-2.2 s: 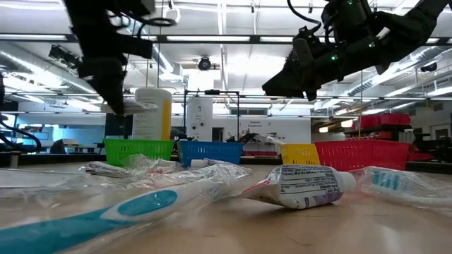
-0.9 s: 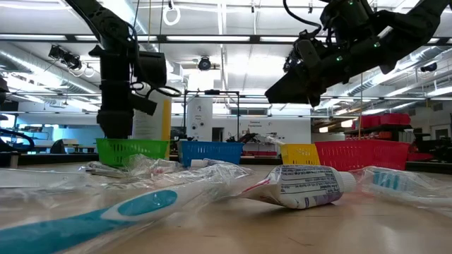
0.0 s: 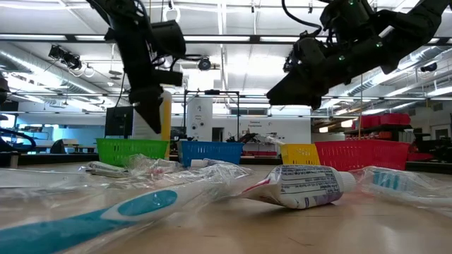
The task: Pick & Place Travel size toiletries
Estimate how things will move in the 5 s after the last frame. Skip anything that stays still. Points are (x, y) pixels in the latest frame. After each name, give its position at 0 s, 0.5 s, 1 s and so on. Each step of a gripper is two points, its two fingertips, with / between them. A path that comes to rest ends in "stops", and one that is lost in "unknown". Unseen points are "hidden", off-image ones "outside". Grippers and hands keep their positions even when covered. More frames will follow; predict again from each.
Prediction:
dark disposable razor: hidden hidden hidden hidden hidden hidden hidden hidden hidden (211, 119) (208, 133)
robot's left gripper: (159, 129)/(158, 133) (178, 123)/(173, 123) (179, 117)/(170, 117) (207, 91)/(187, 95) (227, 122)/(198, 130) (226, 167)/(198, 174) (212, 173)/(195, 176) (202, 173)/(196, 174) (213, 114)/(210, 115) (220, 115)/(220, 115) (207, 139)/(208, 139)
robot's right gripper: (267, 97)/(270, 103) (269, 98)/(271, 105) (269, 98)/(271, 105) (269, 98)/(271, 105) (285, 124)/(287, 129) (286, 125)/(287, 129) (287, 126)/(288, 130) stops

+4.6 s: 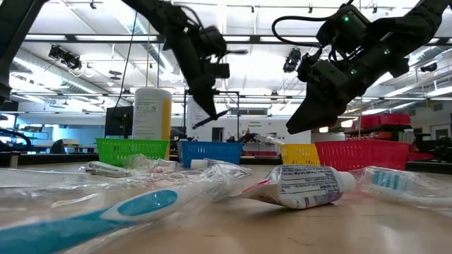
dark disposable razor: (211, 119) (207, 137) hidden hidden hidden hidden hidden hidden hidden hidden hidden
robot's left gripper: (215, 119)/(215, 119) (205, 142)/(206, 142) (202, 148)/(203, 148) (204, 146)/(206, 147) (211, 122)/(213, 122) (209, 114)/(210, 114) (205, 107)/(201, 106) (186, 123)/(183, 123) (184, 121)/(177, 119) (174, 124)/(145, 128) (174, 161)/(144, 171)
robot's right gripper: (288, 127)/(290, 132) (288, 127)/(290, 132) (288, 127)/(290, 132) (288, 127)/(290, 132) (288, 127)/(290, 132) (288, 127)/(290, 132) (289, 127)/(290, 132) (288, 115)/(286, 120) (277, 104)/(273, 110) (275, 103)/(271, 109) (270, 100)/(268, 106)

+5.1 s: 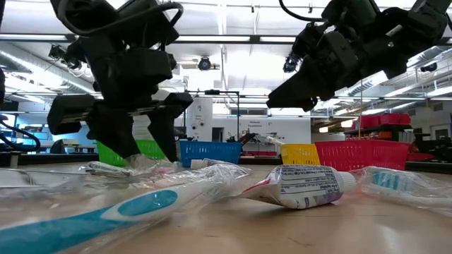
wrapped pink toothbrush: (153, 167) (185, 166) (215, 145) (243, 122) (252, 111) (251, 109) (259, 100) (265, 96) (269, 95) (267, 103) (266, 110)
robot's left gripper: (174, 161)/(145, 170) (172, 167)/(171, 168) (196, 152)/(196, 152) (226, 120)/(226, 120) (232, 110)/(232, 110) (228, 108)/(228, 108) (240, 92)/(240, 92) (248, 78)/(248, 78) (252, 68)/(252, 68) (254, 66)/(254, 66) (245, 84)/(245, 87)
robot's right gripper: (270, 99)/(268, 105) (270, 99)/(268, 105) (270, 99)/(268, 105) (270, 99)/(268, 105) (269, 97)/(267, 103) (265, 86)/(263, 93) (261, 96)/(261, 104) (256, 93)/(258, 104) (252, 74)/(252, 86) (252, 78)/(252, 82) (258, 105)/(259, 108)

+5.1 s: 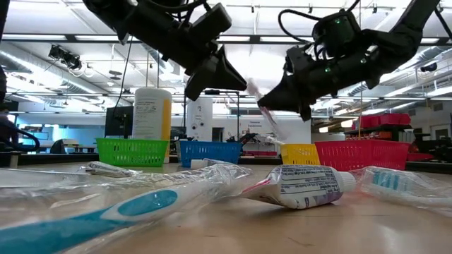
wrapped pink toothbrush: (266, 111) (302, 116) (311, 131) (298, 143) (295, 145) stops
robot's left gripper: (245, 85)/(245, 88) (243, 94)/(244, 96) (244, 95)/(245, 97) (242, 98)/(244, 100) (239, 103)/(240, 105) (238, 105)/(239, 107) (238, 105)/(239, 107) (239, 103)/(239, 106) (243, 92)/(244, 94) stops
robot's right gripper: (259, 105)/(260, 107) (302, 114)/(303, 114) (305, 134)/(306, 133) (300, 136)/(303, 133) (276, 116)/(279, 115) (272, 98)/(270, 104) (357, 57)/(348, 80) outside outside outside outside

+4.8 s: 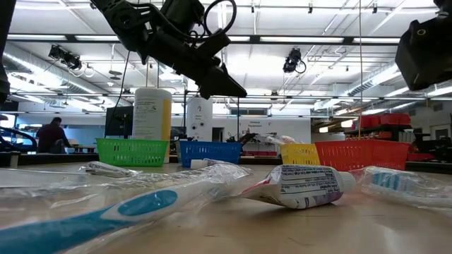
small white-capped toothpaste tube: (213, 165) (213, 165) (213, 165) (213, 165) (213, 165) (213, 165) (213, 165) (225, 158) (221, 166) (221, 166) (217, 166)
robot's left gripper: (245, 93)/(246, 95) (245, 93)/(246, 95) (245, 95)/(247, 96) (243, 103)/(244, 103) (241, 103)/(243, 103) (241, 104)/(243, 104) (202, 144)/(202, 144) (200, 161)/(199, 162) (199, 164)/(196, 167) (213, 154)/(193, 166) (227, 170)/(206, 182)
robot's right gripper: outside (430, 126)/(427, 129) (340, 101)/(341, 99) (345, 147)/(347, 144) (306, 117)/(310, 115) (253, 91)/(255, 91) (261, 106)/(263, 106) stops

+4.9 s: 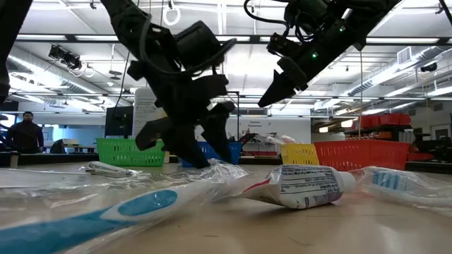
small white-capped toothpaste tube: (218, 166) (211, 166) (209, 166) (193, 143) (154, 134) hidden hidden hidden hidden hidden hidden
robot's left gripper: (228, 162)/(208, 174) (220, 178)/(207, 183) (216, 180)/(212, 181) (198, 149)/(196, 150) (151, 120)/(151, 123) (135, 144)/(135, 147) (158, 134)/(158, 138) (164, 131)/(162, 132) (155, 126)/(146, 124) (173, 99)/(165, 87) (173, 99)/(174, 78)
robot's right gripper: (260, 105)/(262, 105) (259, 104)/(260, 104) (259, 104)/(260, 104) (259, 104)/(261, 104) (258, 104)/(261, 104) (258, 104)/(261, 104) (258, 104)/(261, 104) (258, 104)/(261, 104) (258, 103)/(261, 104) (257, 100)/(258, 102) (258, 93)/(258, 98)

